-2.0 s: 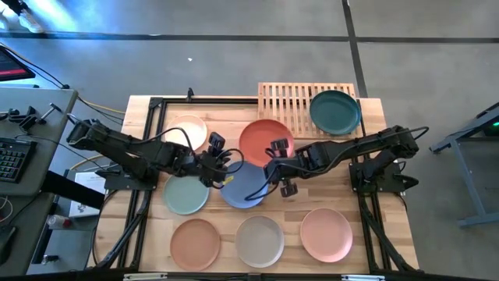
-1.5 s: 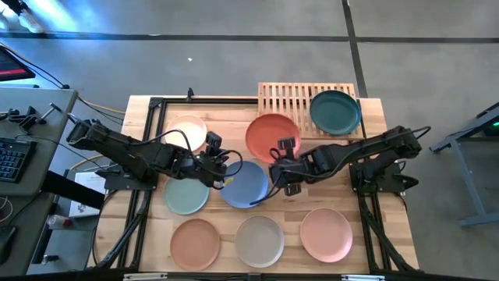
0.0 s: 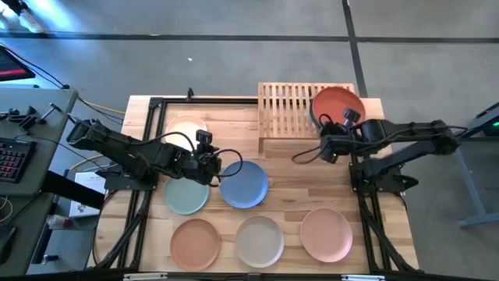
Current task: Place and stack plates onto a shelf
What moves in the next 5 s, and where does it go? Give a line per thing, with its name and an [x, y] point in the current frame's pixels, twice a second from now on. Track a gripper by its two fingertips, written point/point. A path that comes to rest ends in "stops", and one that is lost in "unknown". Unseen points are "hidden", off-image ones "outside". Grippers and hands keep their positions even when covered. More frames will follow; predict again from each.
robot's left gripper: [219, 149]/[219, 153] [219, 149]/[219, 153] [219, 149]/[219, 153] [219, 149]/[219, 153] [219, 149]/[219, 153] [219, 149]/[219, 153] [219, 151]/[219, 155] [214, 158]/[215, 162] [211, 154]/[213, 158] [216, 155]/[218, 159] [217, 166]/[219, 169]
robot's right gripper: [327, 130]/[327, 130] [326, 126]/[326, 126] [326, 126]/[326, 126] [324, 125]/[325, 123] [325, 126]/[327, 122] [326, 124]/[328, 120] [325, 125]/[327, 122] [308, 138]/[310, 134] [301, 143]/[303, 139] stops

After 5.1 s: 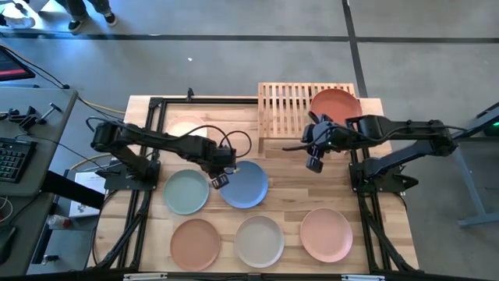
blue plate: [243, 184] [243, 184] [243, 184] [243, 185] [241, 188] [240, 191] [237, 193] [235, 191] [235, 175] [234, 164] [229, 163]
robot's left gripper: [217, 167]/[219, 171] [221, 169]/[224, 173] [222, 169]/[224, 172] [222, 169]/[225, 172] [223, 170]/[225, 173] [225, 173]/[226, 175] [227, 173]/[227, 173] [227, 167]/[227, 167] [226, 152]/[226, 152] [222, 143]/[222, 143] [216, 140]/[216, 140]
robot's right gripper: [300, 147]/[301, 143] [299, 151]/[300, 147] [298, 154]/[298, 151] [298, 155]/[298, 151] [298, 160]/[298, 156] [298, 165]/[299, 161] [298, 165]/[299, 161] [295, 165]/[295, 161] [286, 164]/[286, 160] [274, 172]/[272, 168] [259, 176]/[257, 172]

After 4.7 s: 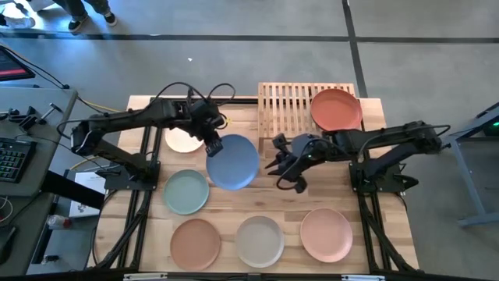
blue plate: [232, 162] [227, 164] [231, 167] [235, 171] [236, 170] [238, 168] [237, 167] [238, 166] [243, 163] [253, 158] [276, 141]
robot's left gripper: [220, 140]/[220, 140] [215, 142]/[215, 142] [219, 147]/[219, 147] [223, 149]/[223, 149] [227, 145]/[227, 145] [227, 147]/[227, 147] [227, 147]/[227, 147] [226, 145]/[228, 149] [227, 140]/[229, 144] [224, 134]/[226, 138] [221, 137]/[222, 140]
robot's right gripper: [268, 173]/[266, 169] [256, 179]/[253, 176] [256, 184]/[253, 181] [259, 186]/[256, 183] [261, 186]/[258, 182] [260, 182]/[260, 182] [260, 182]/[260, 182] [261, 181]/[261, 181] [263, 180]/[263, 180] [266, 179]/[266, 179] [274, 179]/[274, 179]

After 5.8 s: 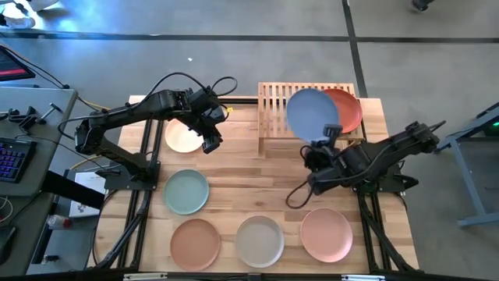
blue plate: [313, 116] [327, 108] [335, 107] [336, 109] stops
robot's left gripper: [220, 137]/[222, 141] [220, 137]/[221, 141] [220, 137]/[221, 141] [220, 137]/[221, 141] [220, 138]/[221, 141] [220, 137]/[221, 141] [220, 137]/[221, 141] [220, 137]/[221, 141] [224, 147]/[223, 151] [235, 162]/[234, 167] [233, 162]/[232, 167]
robot's right gripper: [312, 142]/[312, 142] [321, 131]/[321, 131] [326, 126]/[326, 126] [327, 128]/[327, 128] [327, 129]/[327, 129] [327, 129]/[327, 129] [326, 132]/[327, 129] [322, 131]/[326, 125] [314, 145]/[318, 140] [313, 148]/[318, 143] [309, 173]/[313, 166]

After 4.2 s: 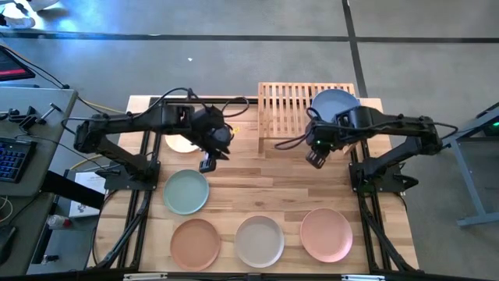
robot's left gripper: [229, 154]/[228, 159] [235, 165]/[233, 170] [230, 160]/[229, 165] [228, 161]/[228, 166] [228, 161]/[228, 166] [229, 158]/[228, 163] [228, 151]/[228, 156] stops
robot's right gripper: [314, 148]/[318, 142] [313, 153]/[318, 148] [308, 185]/[311, 178] [308, 208]/[310, 201] [306, 205]/[307, 201] [316, 193]/[316, 189] [319, 191]/[320, 188] [319, 199]/[319, 195] [314, 207]/[314, 203] [314, 213]/[313, 209] [315, 216]/[314, 213]

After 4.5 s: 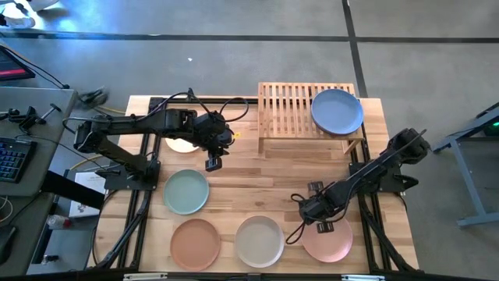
pink plate: [327, 235] [324, 234] [321, 234] [317, 231] [309, 216] [307, 193] [312, 158] [325, 128] [342, 113] [346, 109] [343, 107]
robot's right gripper: [314, 213]/[313, 209] [315, 216]/[314, 213] [315, 213]/[315, 213] [317, 204]/[317, 204] [317, 191]/[317, 191] [317, 177]/[317, 177] [330, 141]/[330, 141] [351, 118]/[351, 118] [372, 112]/[372, 112] [369, 116]/[369, 116] [363, 117]/[363, 117]

